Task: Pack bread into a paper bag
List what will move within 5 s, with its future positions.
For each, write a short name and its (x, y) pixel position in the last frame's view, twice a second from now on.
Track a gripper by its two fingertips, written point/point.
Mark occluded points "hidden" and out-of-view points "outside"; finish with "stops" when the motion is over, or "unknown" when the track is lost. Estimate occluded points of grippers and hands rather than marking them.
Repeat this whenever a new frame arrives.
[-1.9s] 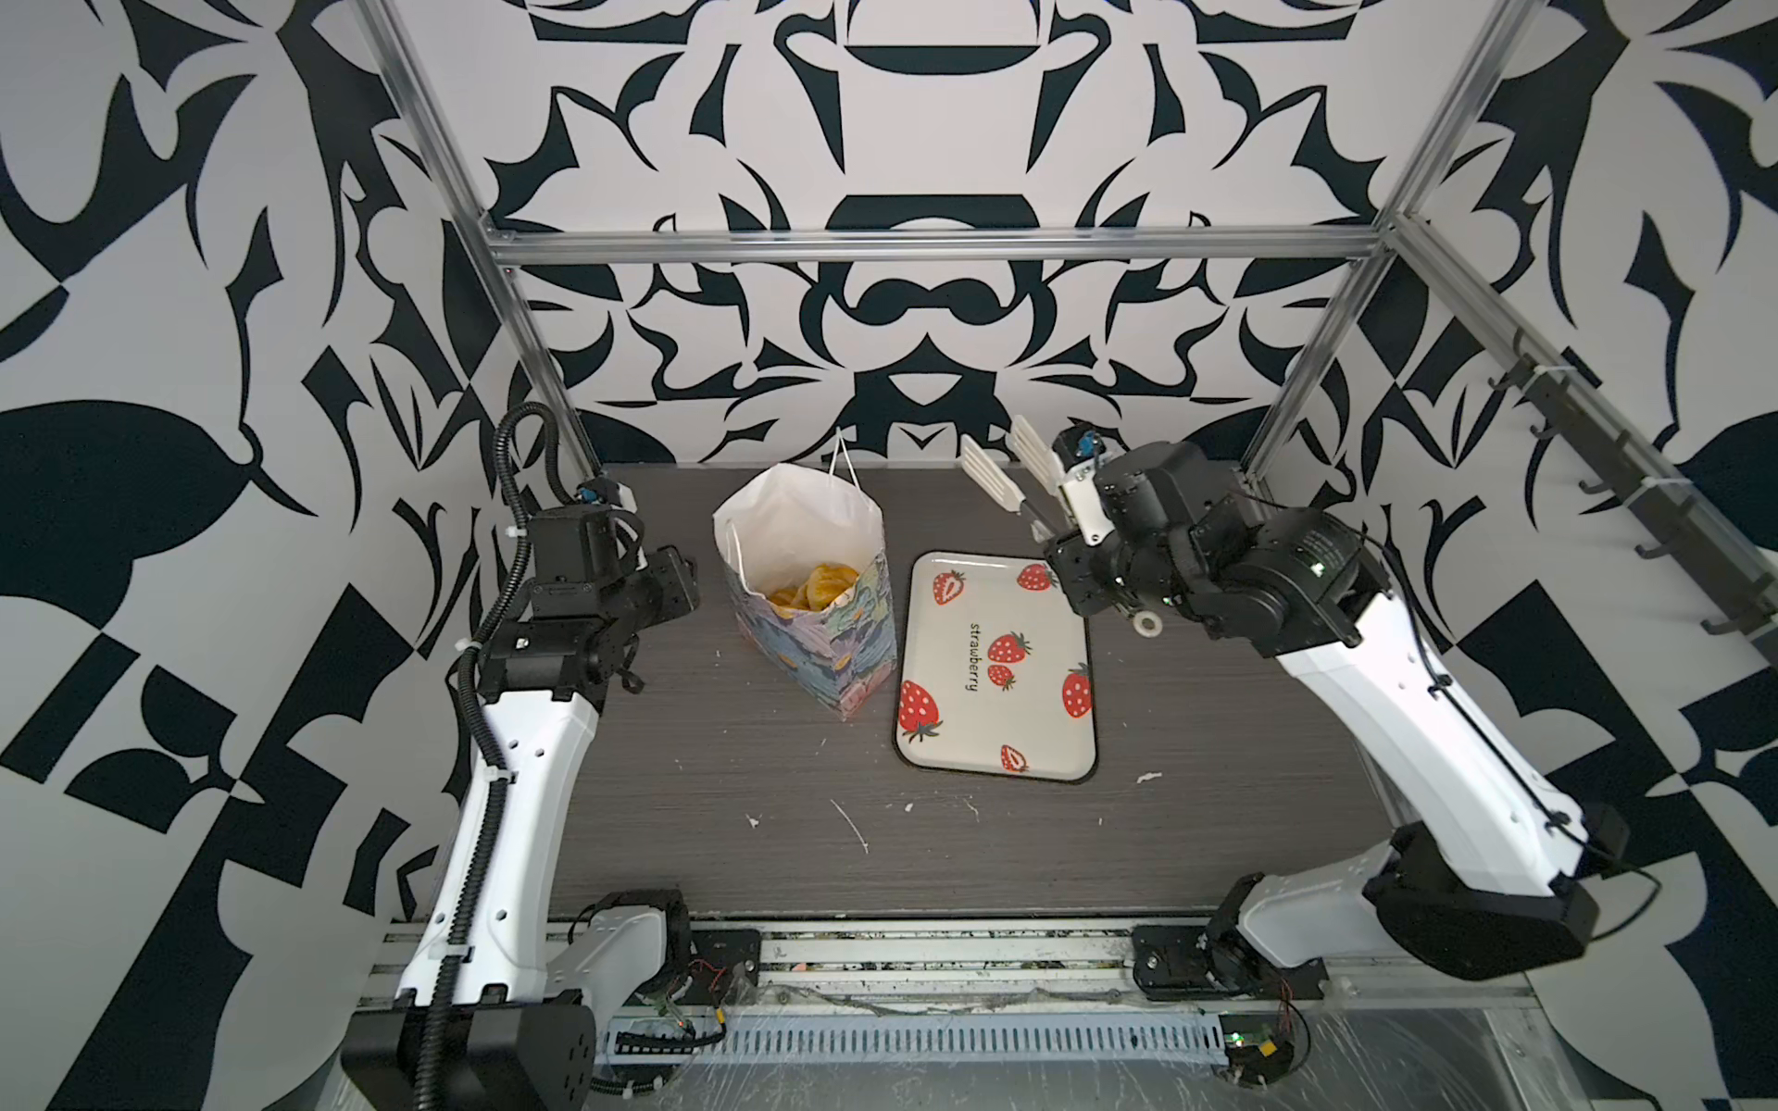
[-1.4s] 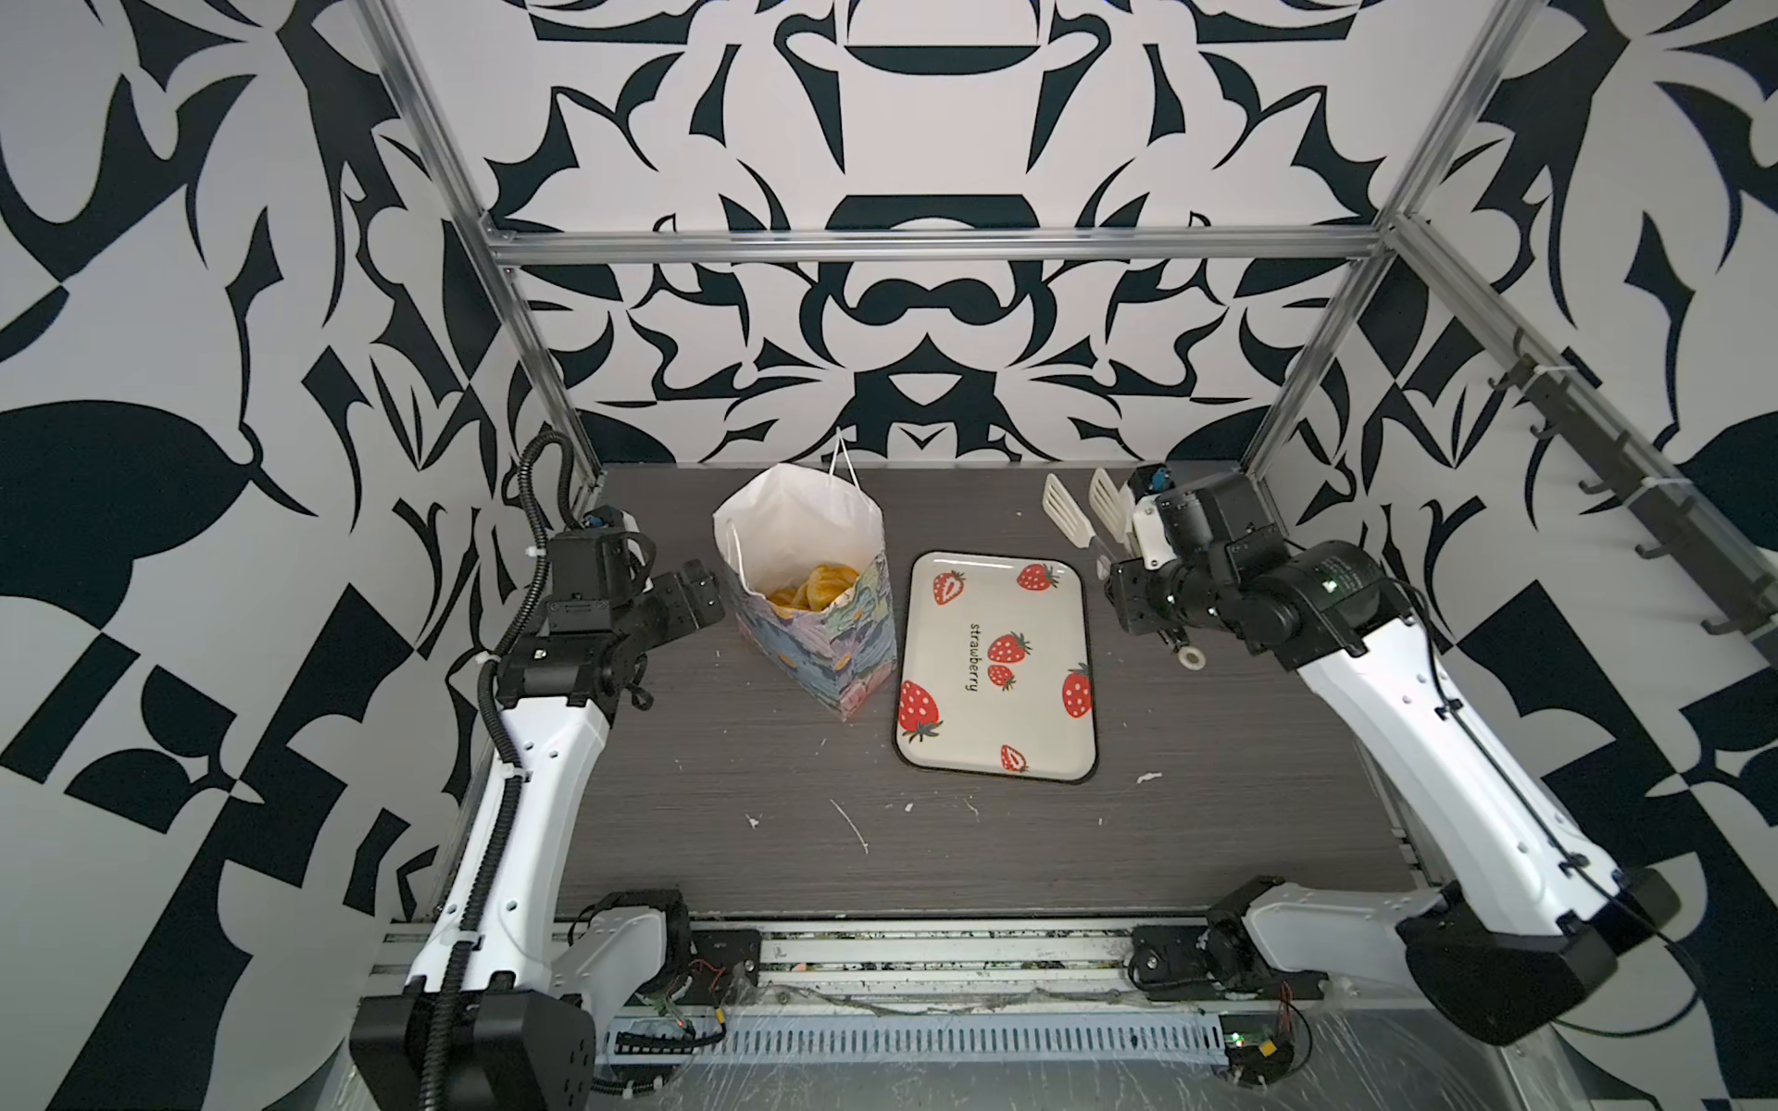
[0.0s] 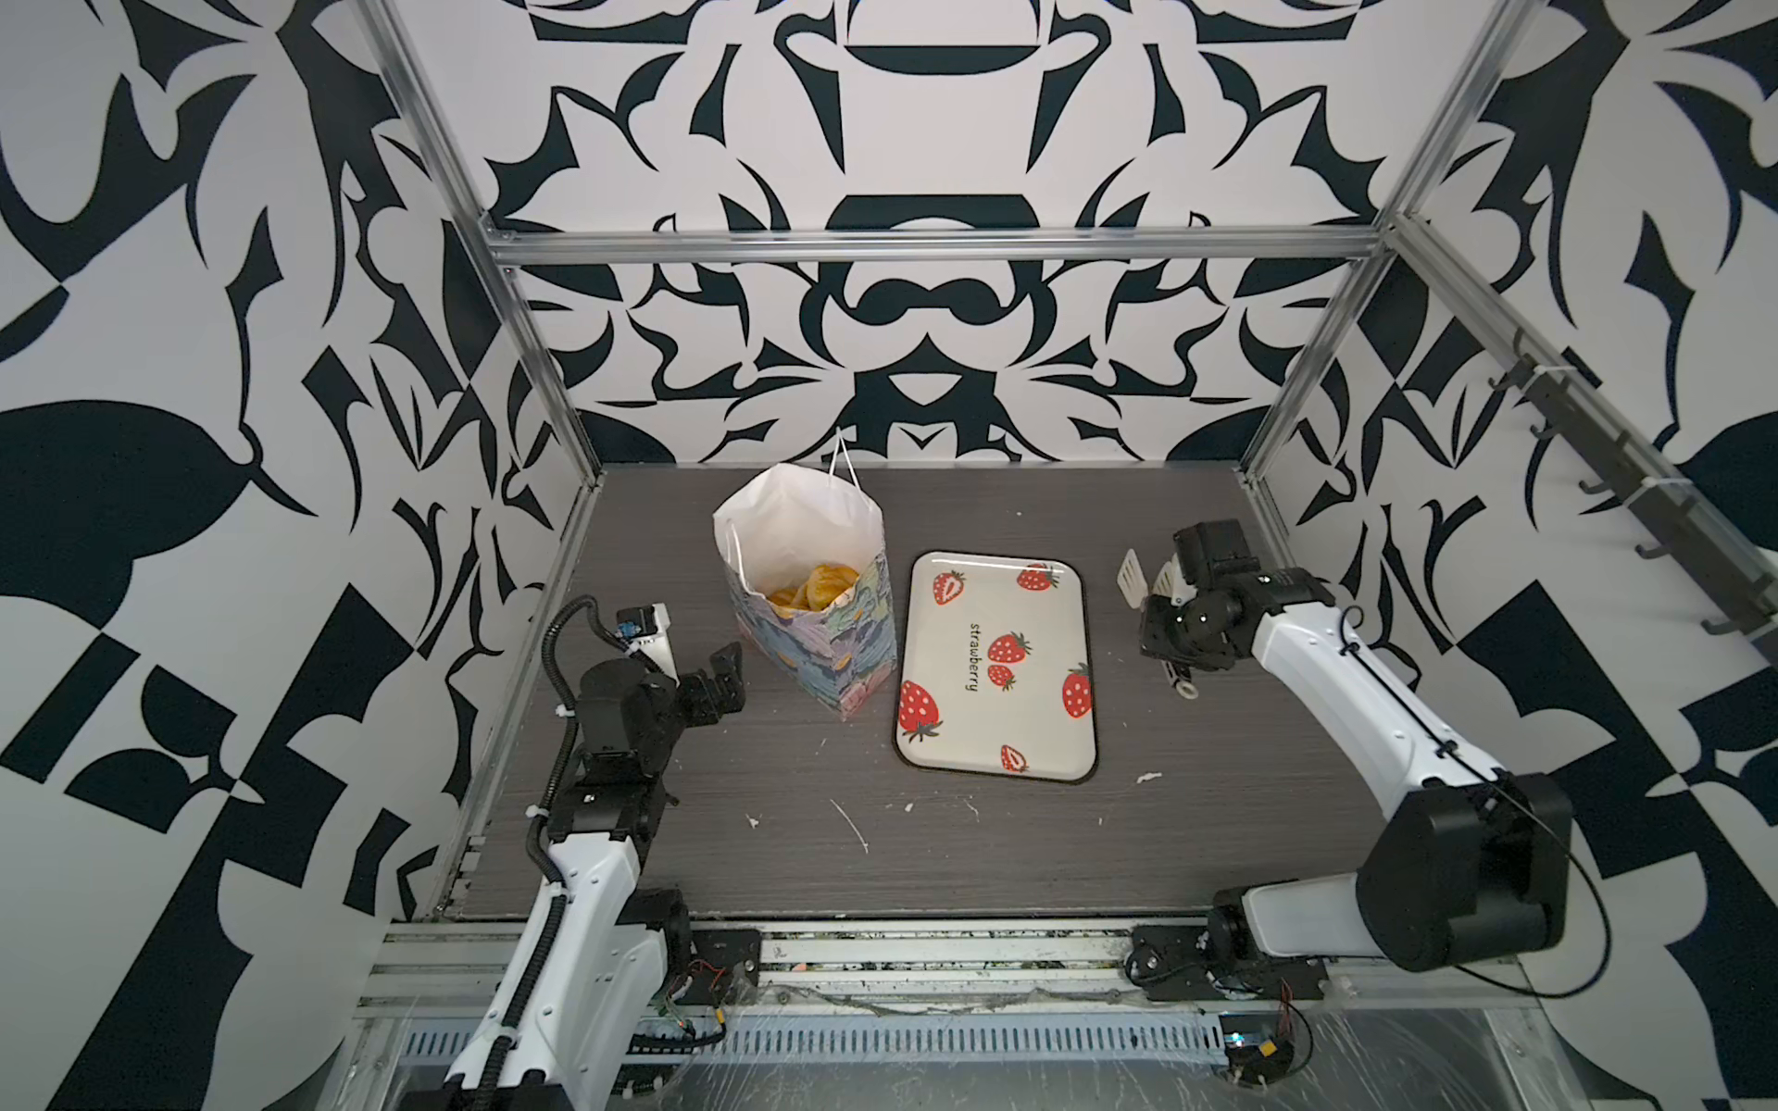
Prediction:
cream-tipped tongs: (1159, 611) (1152, 624) (1145, 642) stops
right gripper: (1150, 630)/(1178, 625) (1140, 641)/(1168, 639) (1130, 658)/(1158, 658) (1126, 663)/(1155, 664) (1130, 653)/(1159, 656) (1133, 644)/(1163, 649) (1149, 644)/(1175, 649) (1126, 647)/(1158, 650) stops

